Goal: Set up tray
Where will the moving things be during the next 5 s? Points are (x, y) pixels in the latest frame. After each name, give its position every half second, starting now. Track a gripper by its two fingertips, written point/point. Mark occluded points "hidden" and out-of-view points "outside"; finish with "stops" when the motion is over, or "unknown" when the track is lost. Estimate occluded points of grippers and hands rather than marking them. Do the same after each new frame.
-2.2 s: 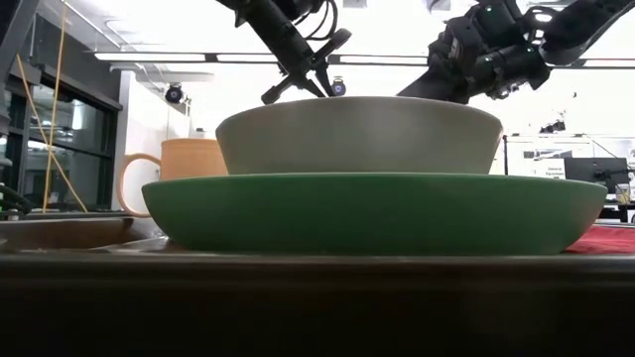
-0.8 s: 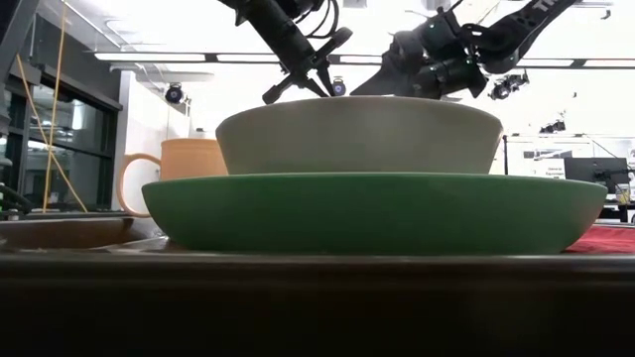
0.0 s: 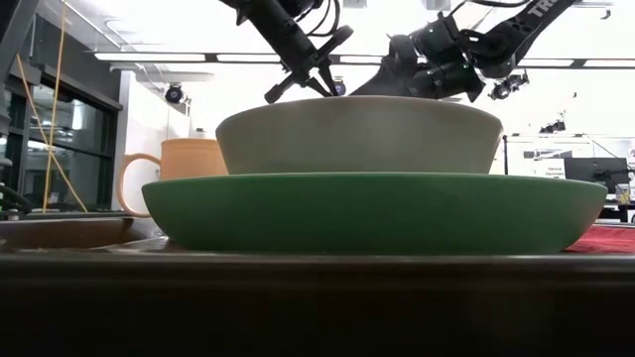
teal fork: hidden hidden hidden hidden hidden hidden hidden hidden (354, 138) (359, 135) (367, 131)
robot's right gripper: (348, 97)/(349, 115) (346, 106)/(348, 124) (345, 102)/(346, 120) (343, 97)/(344, 117) (339, 108)/(341, 127) (337, 109)/(340, 128) (339, 114)/(339, 121) (336, 111)/(336, 111) (337, 110)/(337, 110) (342, 116)/(342, 116) (346, 116)/(346, 116)

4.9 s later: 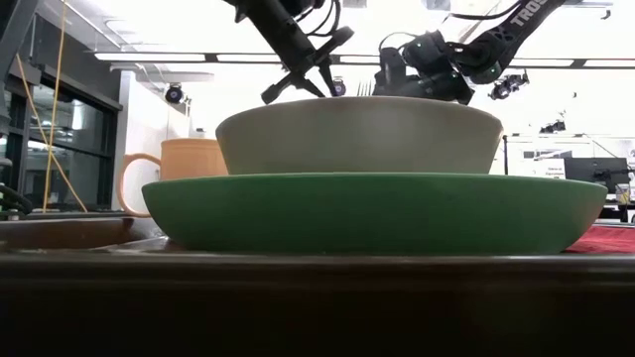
teal fork: (365, 132) (372, 129) (389, 117) (401, 112) (414, 109) (424, 107) (440, 102) (457, 98) (476, 98) (490, 103) (505, 117)
robot's left gripper: (333, 109)/(339, 105) (310, 124)/(316, 121) (282, 135)/(288, 133) (274, 136)/(280, 135) (273, 134)/(278, 134) (264, 126)/(269, 125) (258, 116)/(263, 114) (254, 123)/(259, 120) (259, 135)/(263, 130) (251, 145)/(255, 141) (234, 144)/(237, 140)
robot's right gripper: (346, 118)/(346, 118) (355, 112)/(355, 112) (378, 97)/(378, 97) (388, 91)/(388, 91) (400, 93)/(400, 93) (405, 96)/(405, 96) (414, 95)/(414, 95) (429, 97)/(429, 97) (446, 99)/(446, 99) (462, 104)/(462, 104) (468, 118)/(468, 118)

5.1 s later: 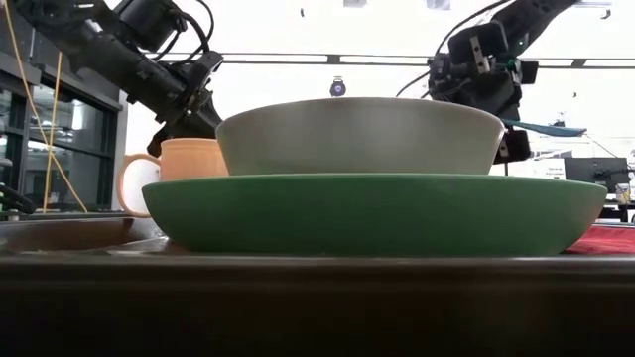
teal fork: (508, 120) (531, 132) (551, 134) (564, 137) (576, 140) (583, 144) (590, 148) (595, 155) (592, 175) (597, 174) (598, 178)
robot's right gripper: (475, 125)/(475, 125) (495, 136)/(495, 136) (506, 137)/(506, 137) (514, 136)/(514, 136) (519, 144)/(519, 144) (536, 145)/(536, 145) (537, 145)/(537, 145) (531, 159)/(531, 159) (537, 186)/(537, 186) (554, 183)/(554, 183) (561, 193)/(561, 193)

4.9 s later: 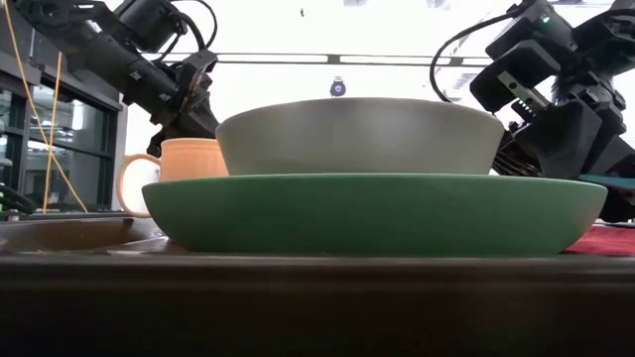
teal fork: (598, 179) (598, 173) (597, 177) (597, 181) (593, 197) (586, 218) (579, 240) stops
green plate: (374, 213) (374, 213) (355, 214) stops
grey bowl: (359, 159) (359, 159) (343, 158) stops
orange mug: (181, 186) (181, 186) (168, 186) stops
brown tray: (327, 270) (327, 270) (315, 272) stops
red napkin: (595, 240) (595, 240) (585, 242) stops
robot's left gripper: (229, 149)/(232, 144) (229, 149)/(233, 144) (229, 149)/(233, 144) (229, 148)/(233, 143) (232, 145)/(235, 140) (233, 144)/(236, 139) (233, 144)/(236, 139) (231, 143)/(233, 138) (202, 148)/(205, 143) (189, 158)/(192, 154) (178, 166)/(181, 163)
robot's right gripper: (560, 191)/(560, 191) (554, 184)/(554, 184) (560, 192)/(560, 192) (562, 200)/(562, 200) (566, 206)/(568, 207) (560, 198)/(577, 213) (566, 194)/(583, 210) (568, 172)/(580, 184) (546, 140)/(557, 153) (513, 157)/(523, 169) (511, 157)/(520, 165)

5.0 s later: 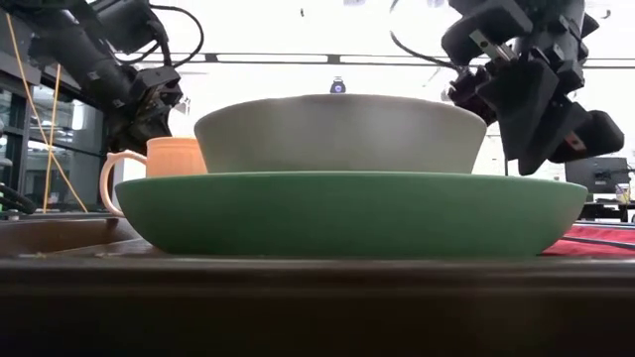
robot's left gripper: (178, 166)/(181, 163) (175, 169)/(178, 166) (175, 169)/(178, 166) (167, 174)/(171, 172) (163, 177)/(166, 175) (163, 177)/(165, 175) stops
robot's right gripper: (511, 157)/(520, 165) (515, 157)/(524, 165) (537, 152)/(546, 161) (534, 160)/(544, 168) (525, 162)/(534, 167) (547, 174)/(556, 178) (553, 199)/(564, 202) (543, 197)/(555, 201) (543, 195)/(558, 200) (539, 195)/(560, 203) (556, 219)/(578, 226)

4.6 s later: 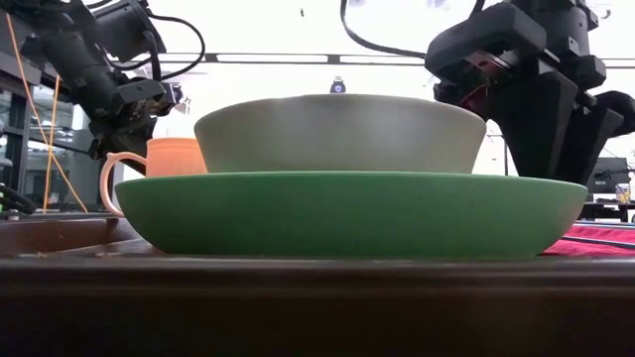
robot's right gripper: (540, 197)/(561, 205) (553, 219)/(575, 227) (547, 223)/(568, 229) (550, 238)/(571, 243) (555, 249)/(574, 253) (558, 251)/(567, 253) (566, 252)/(571, 253) (585, 253)/(589, 254) (572, 234)/(575, 234) (571, 232)/(574, 232) (559, 217)/(566, 218)

